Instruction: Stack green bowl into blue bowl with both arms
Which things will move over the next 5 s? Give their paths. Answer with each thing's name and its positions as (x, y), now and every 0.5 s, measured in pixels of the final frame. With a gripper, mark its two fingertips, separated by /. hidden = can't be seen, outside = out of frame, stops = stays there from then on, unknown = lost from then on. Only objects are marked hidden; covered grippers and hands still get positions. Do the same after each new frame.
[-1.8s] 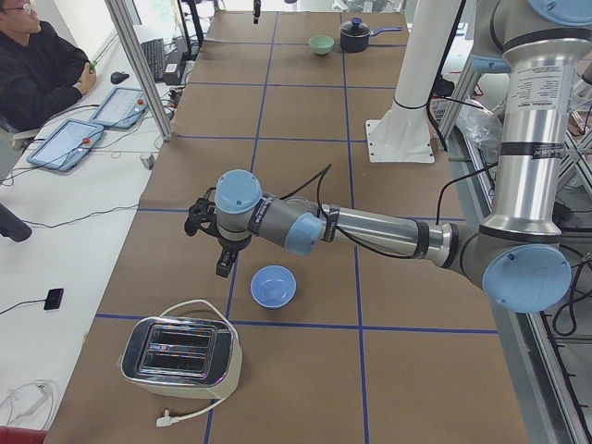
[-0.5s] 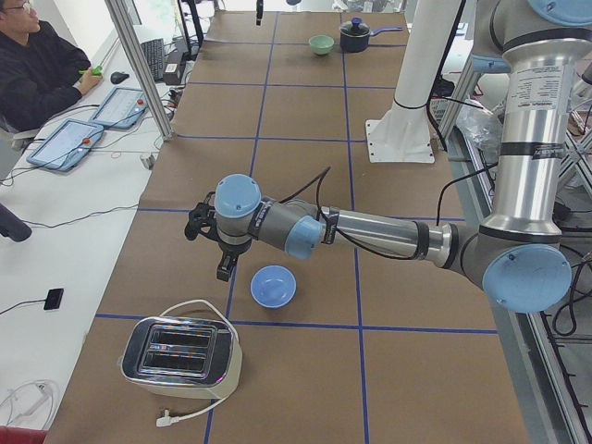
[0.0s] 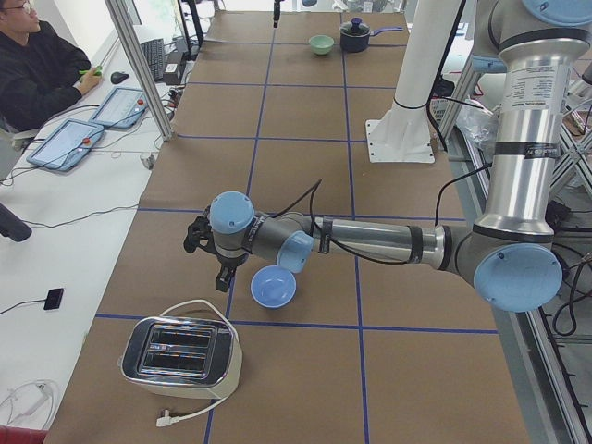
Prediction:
blue bowl: (273, 286) (273, 286) (273, 286) (273, 286) (273, 286) (273, 286) (272, 286) (271, 284) (269, 283) (263, 264) (255, 232)
robot's left gripper: (226, 285)/(239, 255) (226, 288)/(239, 260) (228, 293)/(241, 266) (232, 298)/(245, 272) (243, 317)/(255, 290) (252, 319)/(263, 293) (255, 319)/(264, 296) (258, 313)/(262, 303) (259, 307)/(260, 306) (252, 288)/(253, 287) (240, 247)/(240, 246)
robot's right gripper: (275, 28)/(274, 21) (298, 28)/(297, 21) (306, 30)/(304, 22) (308, 31)/(306, 24) (309, 32)/(307, 24) (309, 32)/(307, 24) (309, 32)/(306, 24) (308, 32)/(306, 24) (308, 32)/(306, 24) (311, 32)/(309, 25) (315, 35)/(312, 27)

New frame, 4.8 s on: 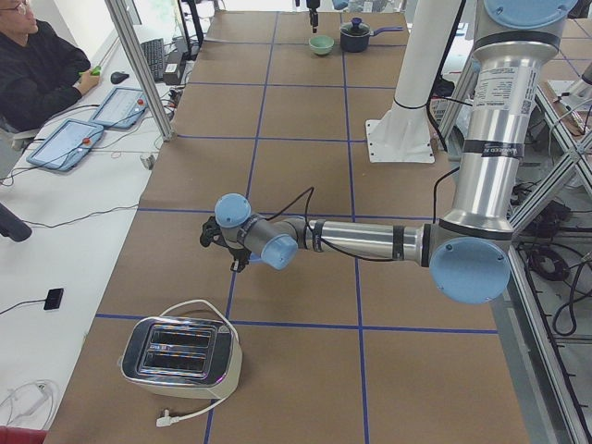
blue bowl: (257, 243) (251, 216) (245, 189) (245, 177) (245, 169) (246, 161) (257, 151) (270, 140) (283, 130) (288, 129) (292, 130)
green bowl: (321, 44) (321, 44) (321, 44) (319, 44) (317, 44) (315, 44) (302, 41) (286, 37) (271, 33) (266, 33) (265, 33)
robot's left gripper: (246, 264)/(246, 262) (233, 227)/(234, 226) (236, 203)/(236, 201) (239, 192)/(240, 190) (240, 191)/(240, 190) (244, 179)/(244, 178) (258, 157)/(258, 156) (275, 138)/(275, 137) (286, 140)/(286, 139) (291, 142)/(291, 142) (295, 143)/(295, 142)
robot's right gripper: (313, 33)/(311, 26) (316, 37)/(313, 29) (318, 40)/(315, 33) (318, 41)/(316, 36) (317, 40)/(317, 40) (314, 41)/(314, 41) (298, 37)/(298, 37) (278, 29)/(278, 29) (268, 27)/(269, 26) stops

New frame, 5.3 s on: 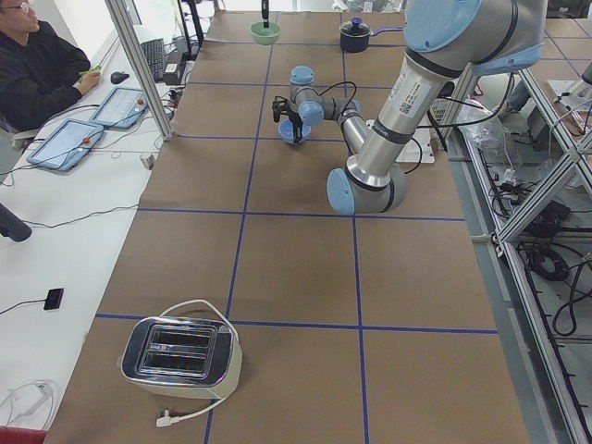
green bowl: (265, 33) (267, 50) (269, 67) (274, 83) (281, 97) (288, 110) (293, 116) (298, 122) (296, 122) stops
robot's left gripper: (296, 142)/(296, 140) (294, 148)/(295, 132) (265, 166)/(269, 146) (241, 198)/(250, 174) (232, 216)/(243, 190) (230, 225)/(241, 197) stops
robot's right gripper: (265, 28)/(265, 28) (264, 34)/(265, 34) (268, 57)/(268, 57) (276, 79)/(276, 79) (280, 92)/(281, 92) (289, 104)/(289, 103) (298, 112)/(298, 112) (300, 116)/(300, 116) (295, 114)/(295, 113) stops

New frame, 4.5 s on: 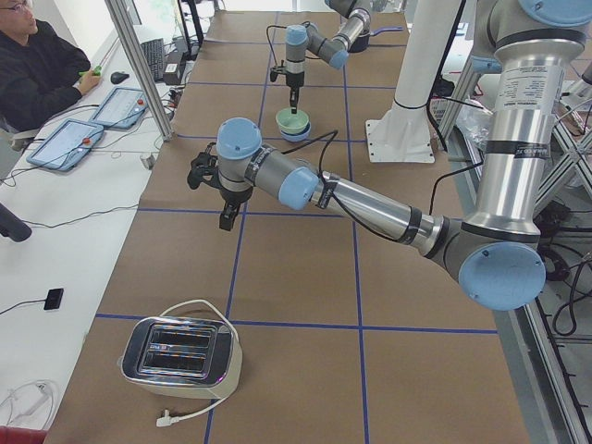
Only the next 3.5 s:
robot's left gripper: (229, 226)/(240, 198) (229, 227)/(240, 199) (229, 227)/(240, 199) (229, 227)/(240, 200) (229, 228)/(240, 200) (229, 228)/(240, 200) (227, 230)/(239, 202) (228, 246)/(241, 217)
robot's right gripper: (293, 114)/(293, 114) (293, 115)/(294, 115) (294, 116)/(294, 115) (293, 117)/(293, 117) (294, 119)/(294, 116) (286, 109)/(288, 101) (260, 72)/(262, 66) (251, 35)/(250, 28)

